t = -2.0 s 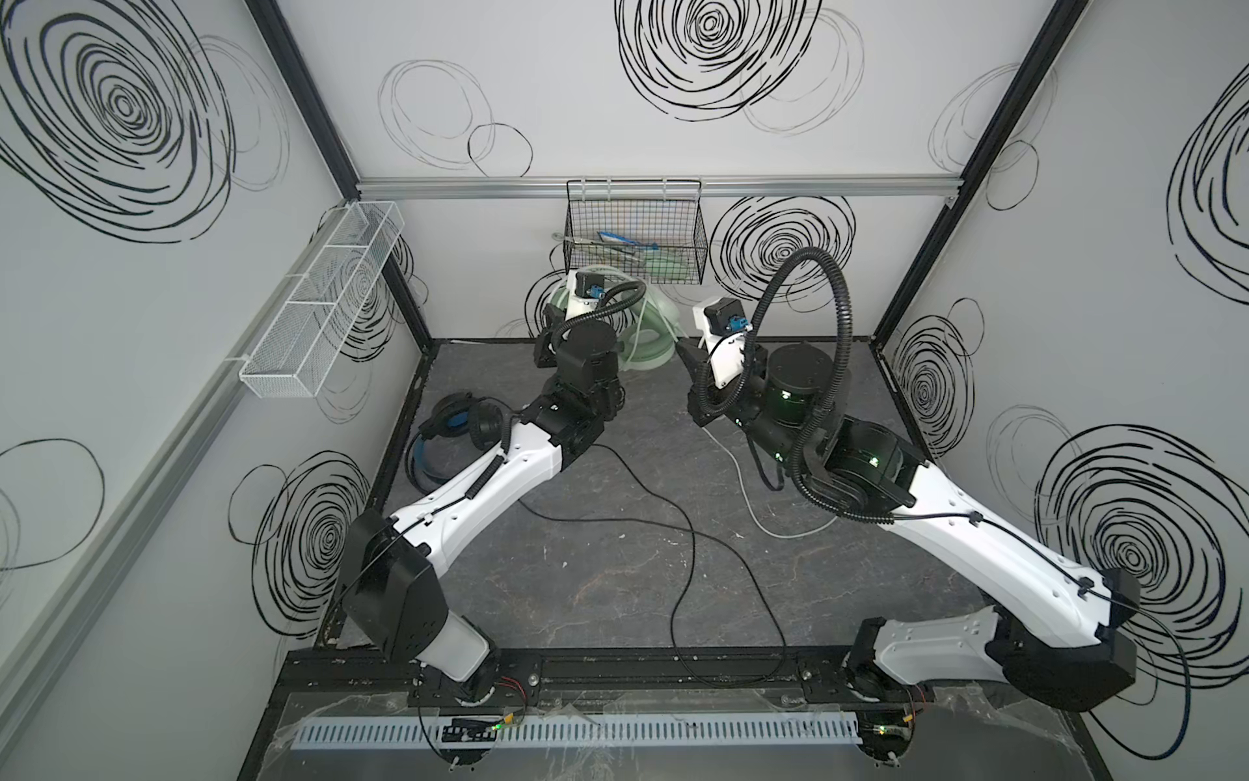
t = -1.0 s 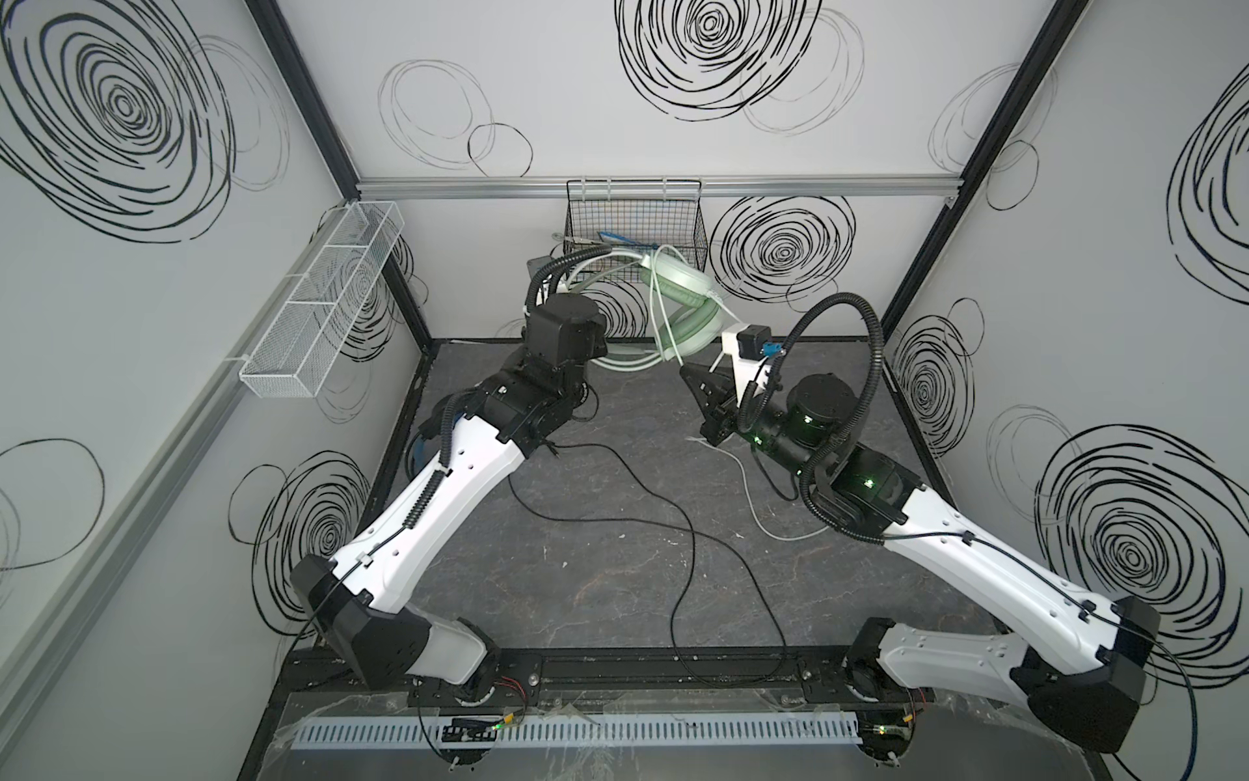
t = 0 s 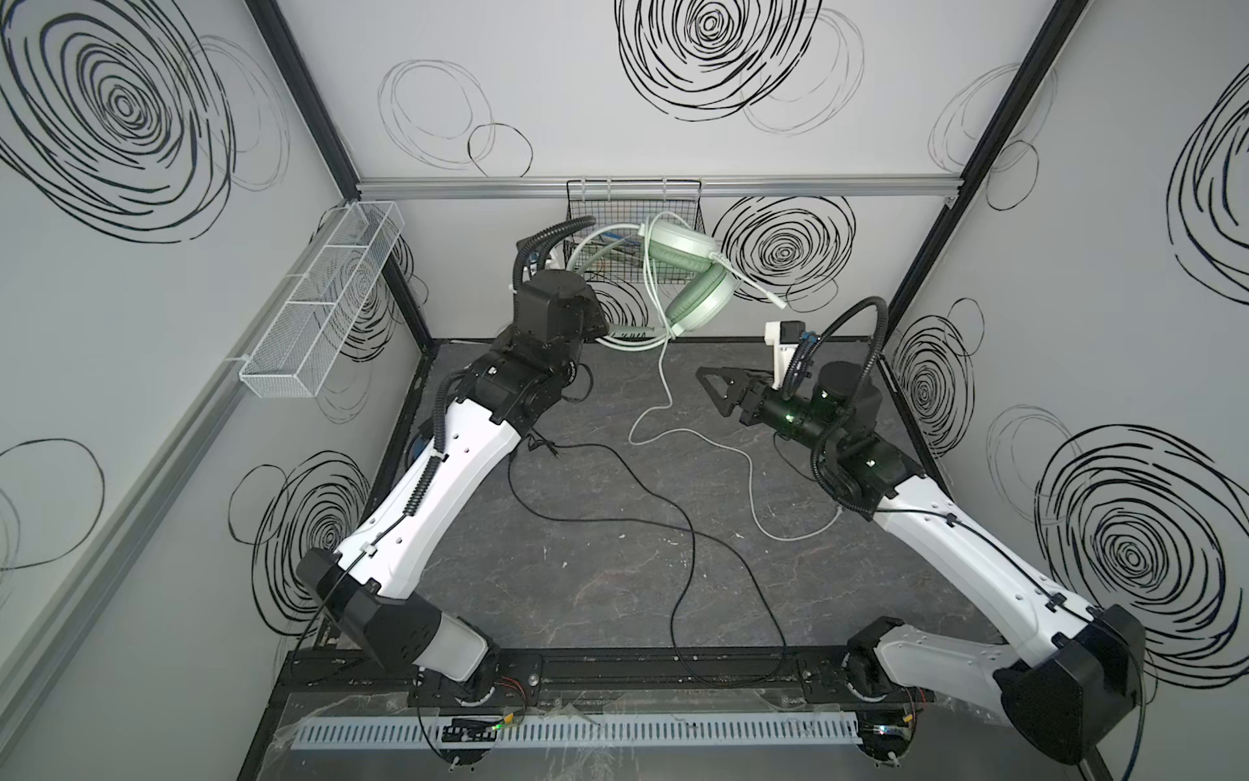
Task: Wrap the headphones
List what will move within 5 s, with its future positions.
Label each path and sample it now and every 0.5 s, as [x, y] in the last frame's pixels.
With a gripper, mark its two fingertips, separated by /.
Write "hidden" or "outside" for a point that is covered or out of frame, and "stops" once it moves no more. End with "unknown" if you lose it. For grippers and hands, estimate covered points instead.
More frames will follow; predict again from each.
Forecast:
mint green headphones: [660, 281] [658, 281] [664, 298] [670, 306] [673, 308] [669, 326] [663, 348] [657, 371] [665, 404] [692, 467] [686, 468]
robot's left gripper: [573, 291]/[575, 291] [574, 282]/[575, 282] [587, 296]/[588, 296] [594, 304]/[595, 304] [594, 307]/[596, 307] [598, 334]/[599, 334] [579, 348]/[581, 348] [574, 369]/[576, 368] [592, 396]/[593, 396] [636, 438]/[637, 439] [620, 440]/[621, 440]
robot's right gripper: [701, 369]/[725, 368] [705, 408]/[709, 453] [678, 407]/[671, 454] [657, 386]/[646, 432] [651, 386]/[641, 431] [647, 388]/[638, 432] [646, 387]/[641, 416] [665, 398]/[664, 411] [704, 355]/[704, 356] [722, 283]/[723, 283] [694, 281]/[695, 281]

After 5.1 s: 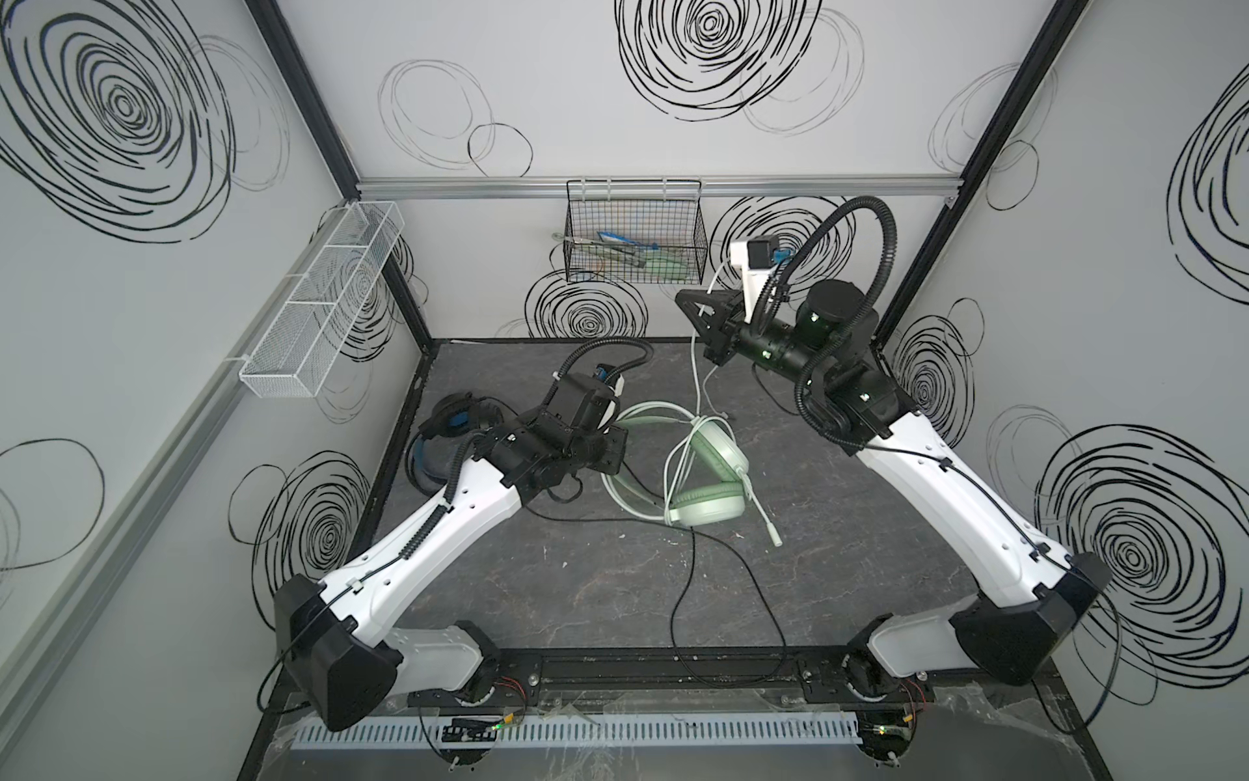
mint green headphones: [683, 465] [660, 435] [638, 396] [631, 368] [624, 341] [615, 322] [644, 300] [673, 279] [677, 255] [665, 246] [662, 253]
robot's left gripper: [615, 437]/[616, 437] [585, 416]/[586, 416] [564, 379]/[566, 379] [532, 339]/[534, 339] [523, 310]/[525, 311] [513, 290]/[515, 290] [547, 228]/[549, 228] [582, 250]/[584, 250] [589, 259]/[590, 259] [585, 260]/[587, 260] [576, 261]/[578, 260]
robot's right gripper: [682, 293]/[683, 293] [647, 355]/[648, 354] [676, 352]/[677, 351] [686, 348]/[687, 347] [725, 307]/[727, 306] [734, 305]/[736, 304] [725, 328]/[727, 327] [752, 308]/[758, 306] [733, 343]/[740, 341] [742, 348]/[758, 346] [708, 365]/[726, 389]

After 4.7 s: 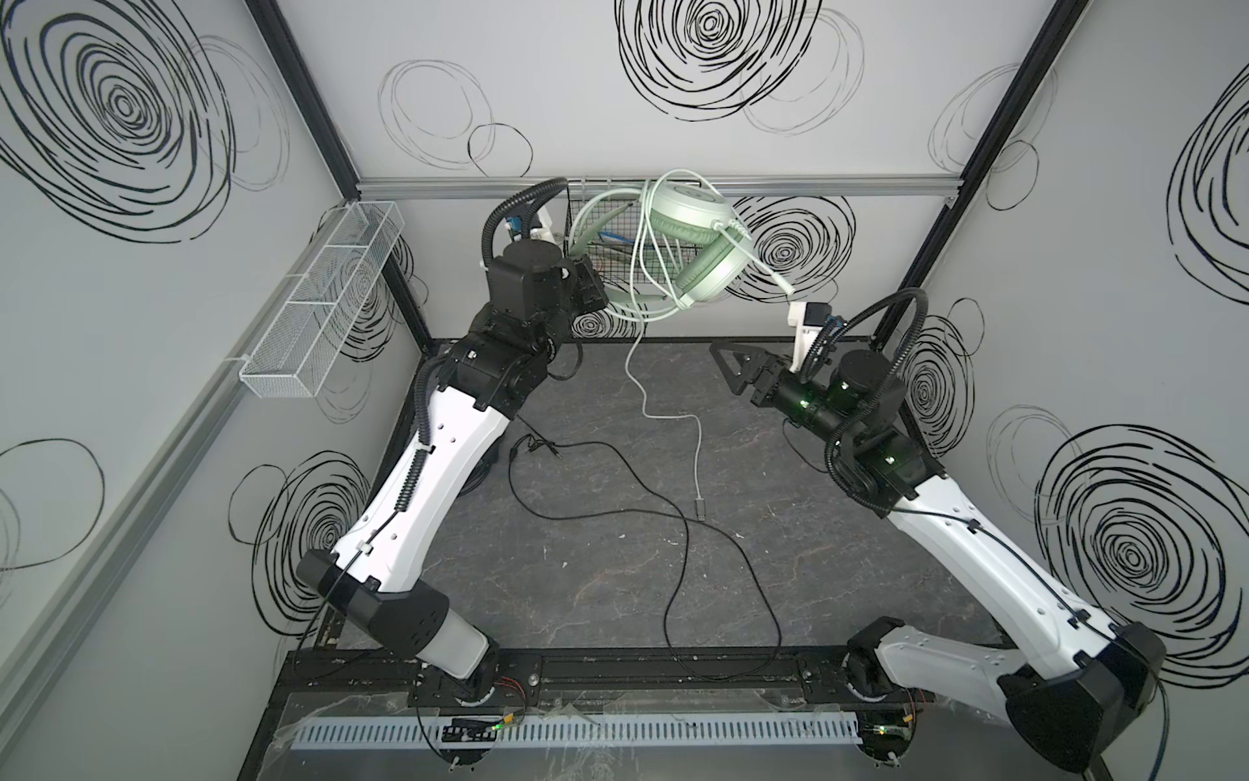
mint green headphones: [665, 248] [660, 256] [665, 259] [671, 261] [673, 271] [669, 331] [692, 393] [717, 443] [709, 476] [703, 449] [696, 409]
robot's left gripper: [583, 260]/[584, 259] [577, 263]/[579, 262] [585, 266]/[587, 266] [585, 264]/[587, 264] [587, 270]/[589, 270] [597, 316]/[598, 316] [625, 363]/[626, 363] [653, 400]/[654, 401] [648, 433]/[649, 434] [642, 424]/[644, 424] [628, 390]/[629, 390]
robot's right gripper: [715, 345]/[738, 349] [696, 390]/[710, 427] [694, 424]/[706, 469] [709, 431]/[722, 468] [727, 428]/[727, 429] [775, 343]/[775, 343] [834, 286]/[834, 287] [808, 256]/[809, 257] [745, 257]/[746, 257] [733, 293]/[734, 293] [655, 363]/[655, 362]

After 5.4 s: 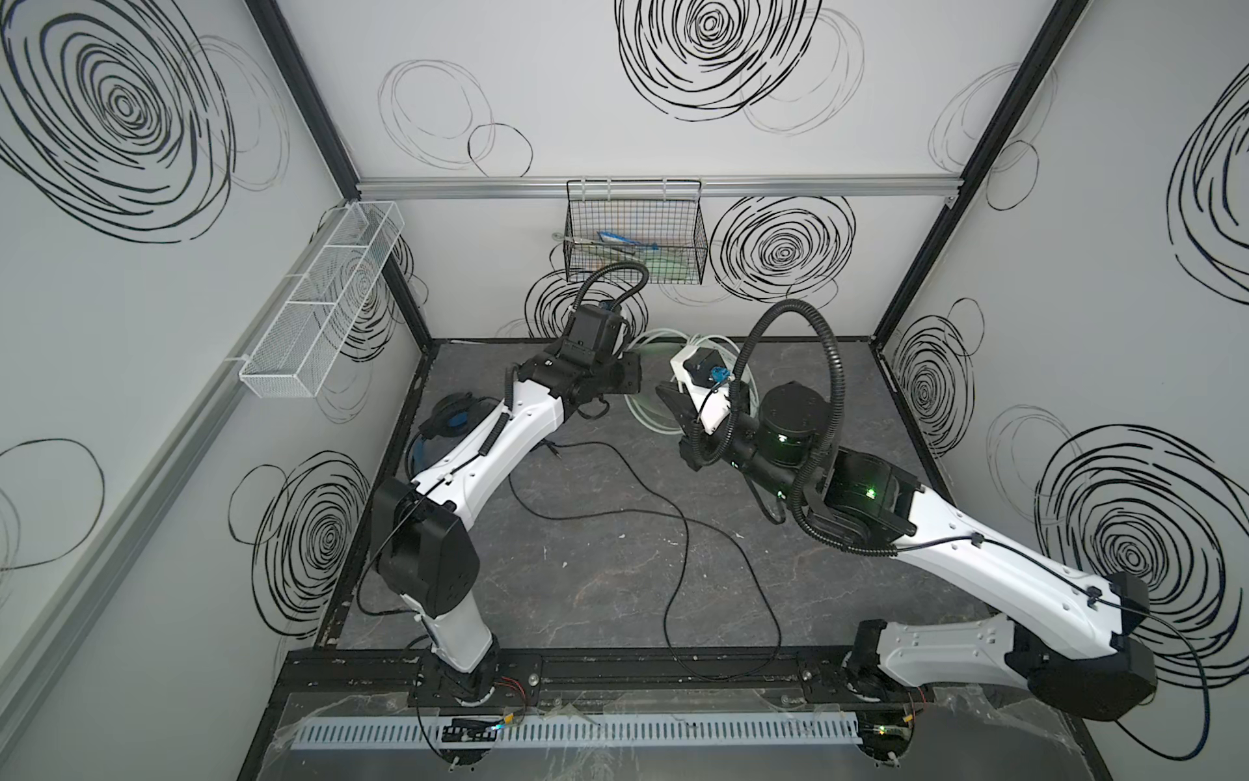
mint green headphones: [691, 383] [705, 340] [698, 315] [681, 299] [687, 294] [722, 310] [739, 317] [748, 324] [759, 326] [759, 342] [741, 343]
robot's left gripper: [630, 368]/[631, 368] [640, 345]/[642, 345] [622, 326]/[623, 325] [615, 323]/[616, 322] [612, 302]/[614, 302] [646, 308]/[648, 308] [659, 311]/[661, 311] [671, 316]/[672, 316] [678, 315]/[680, 315] [682, 331]/[684, 331] [666, 332]/[667, 332]
robot's right gripper: [658, 390]/[659, 389] [692, 373]/[693, 372] [705, 391]/[717, 384] [726, 383]/[745, 386] [718, 392]/[729, 430] [709, 409]/[712, 455] [699, 422]/[698, 469] [694, 431]/[692, 478] [688, 432]/[686, 479] [681, 424]/[680, 461] [691, 436]/[691, 436]

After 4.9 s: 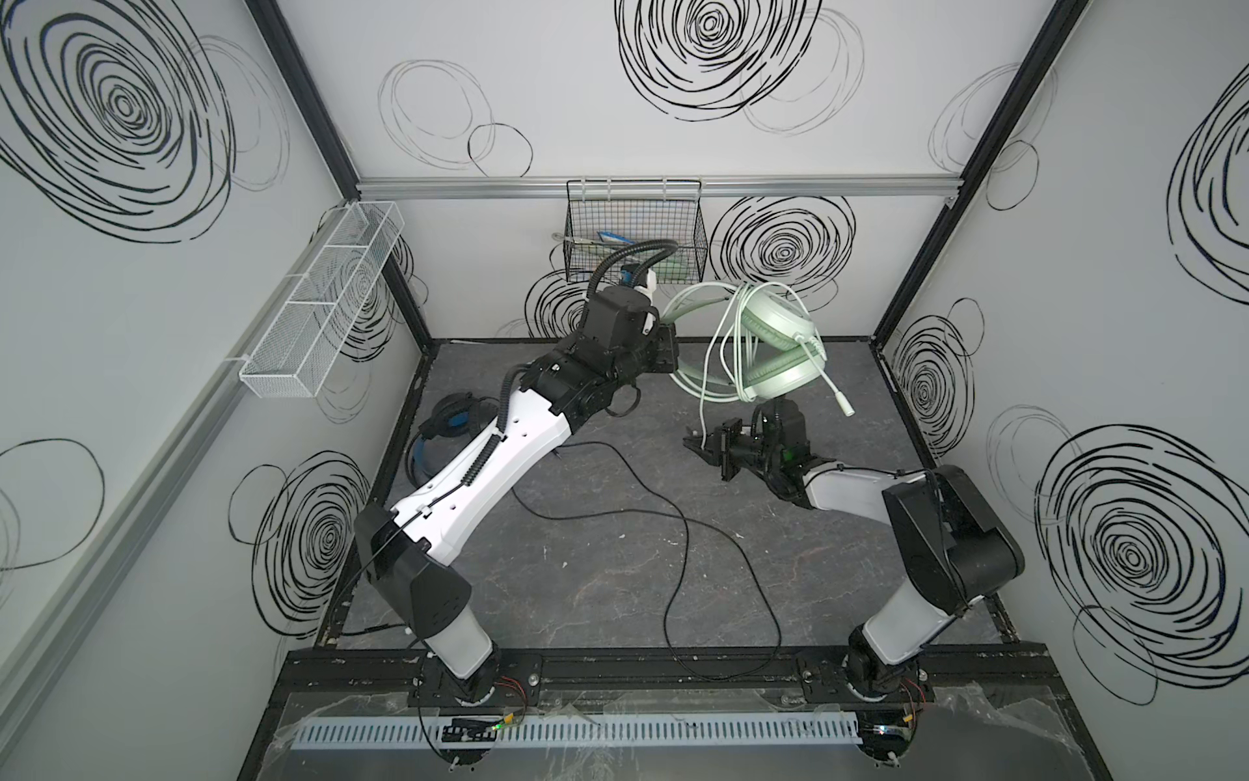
mint green headphones: [747, 344] [698, 336] [686, 351] [688, 388] [683, 419] [686, 413] [689, 407] [692, 395] [691, 389] stops
robot's left gripper: [670, 331]/[672, 331] [617, 334]/[618, 334] [609, 339]/[610, 339] [618, 379]/[620, 379] [621, 405]/[623, 406] [633, 415]/[634, 416] [638, 397]/[639, 397] [641, 384]/[642, 384] [641, 386]/[642, 386] [633, 389]/[651, 389] [604, 382]/[641, 379]
robot's right gripper: [686, 438]/[686, 440] [713, 417]/[713, 418] [729, 407]/[729, 407] [728, 360]/[729, 361] [704, 369]/[704, 369] [701, 385]/[701, 385] [696, 371]/[698, 372] [706, 341]/[715, 349] [724, 316]/[748, 331] [736, 287]/[767, 303] [750, 279]/[790, 294]

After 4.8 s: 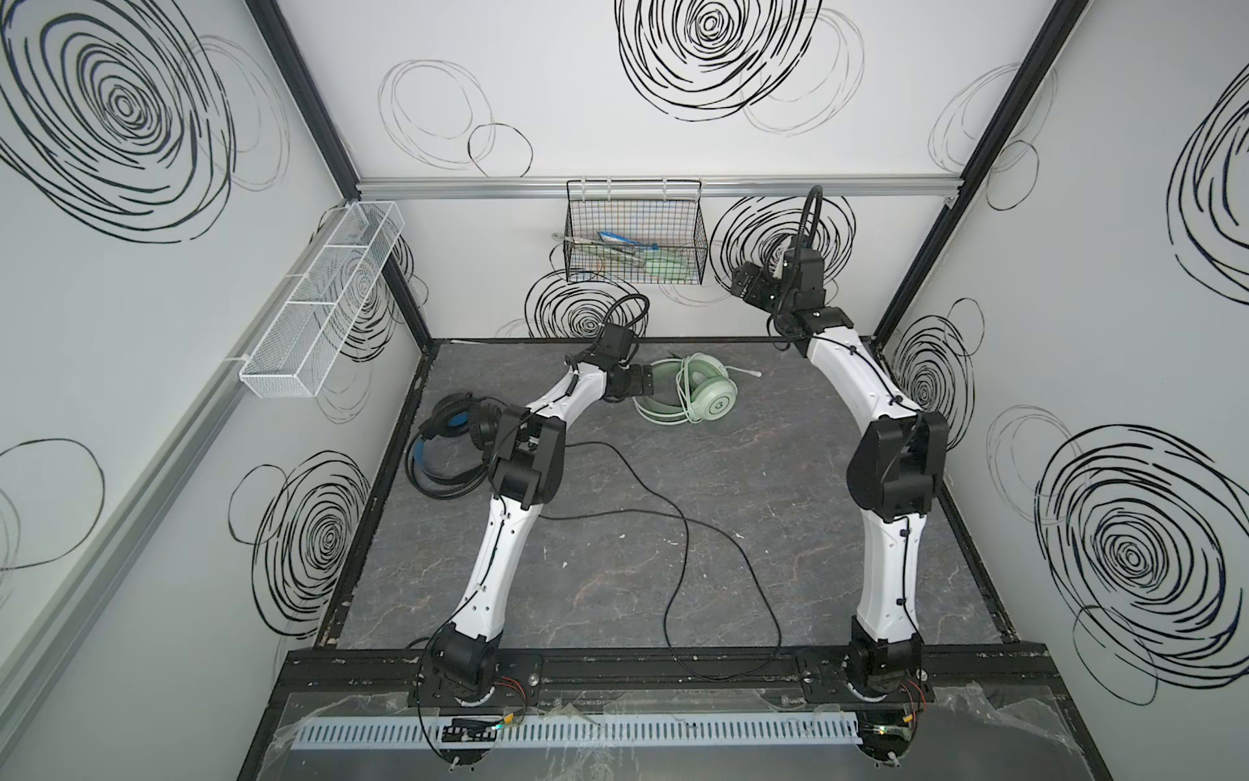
black and blue headphones: [459, 443] [459, 443] [459, 443] [459, 443] [459, 443] [459, 443] [460, 439] [468, 430] [500, 398] [566, 377] [631, 373]
robot's left gripper: [613, 388]/[650, 384] [599, 348]/[641, 348] [553, 426]/[597, 425] [485, 459]/[527, 436] [422, 485]/[455, 447] [425, 499]/[450, 457] [443, 500]/[462, 463] [451, 483]/[456, 475] [432, 415]/[434, 414] [513, 370]/[516, 370] [553, 342]/[555, 342]
robot's right gripper: [739, 270]/[776, 285] [734, 339]/[779, 347] [687, 400]/[734, 388] [693, 427]/[738, 411] [697, 430]/[740, 407] [692, 441]/[735, 413] [695, 439]/[739, 410] [702, 418]/[749, 389] [710, 411]/[758, 384] [734, 398]/[783, 378] [769, 468]/[803, 434]

